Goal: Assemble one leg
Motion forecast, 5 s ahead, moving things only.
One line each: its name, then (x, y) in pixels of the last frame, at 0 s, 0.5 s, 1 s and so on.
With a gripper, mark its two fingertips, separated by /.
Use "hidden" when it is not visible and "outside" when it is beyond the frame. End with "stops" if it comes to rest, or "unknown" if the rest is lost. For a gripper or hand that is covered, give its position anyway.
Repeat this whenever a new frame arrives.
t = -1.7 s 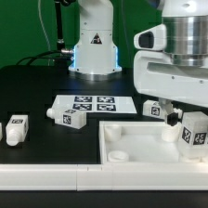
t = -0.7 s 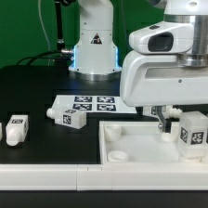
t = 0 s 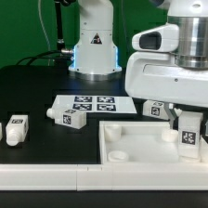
white table leg with markers: (190, 137) (191, 137) (192, 138) stops
gripper: (180, 129)/(199, 132) (193, 128)/(205, 135) (180, 127)/outside (181, 128)/outside (171, 132)/outside (184, 131)/(203, 133) (189, 131)/(203, 136) (188, 130)/(203, 138) (173, 130)/outside (169, 133)/outside (178, 133)/(203, 134)

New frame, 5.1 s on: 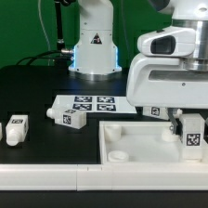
gripper: (180, 133)/(200, 134) (184, 132)/(202, 136) (190, 131)/(199, 138) (179, 129)/outside (173, 132)/outside (168, 135)/outside (180, 133)/(199, 135) (184, 131)/(200, 137) (189, 131)/(195, 138) (189, 130)/(193, 138) (182, 126)/outside

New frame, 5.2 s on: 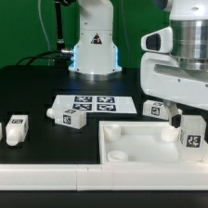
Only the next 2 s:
white table leg with markers: (192, 139) (191, 139) (188, 139) (187, 139) (187, 139)
gripper: (181, 126)/outside (172, 131)/outside (180, 132)/(200, 135) (176, 132)/(197, 136) (175, 112)/outside

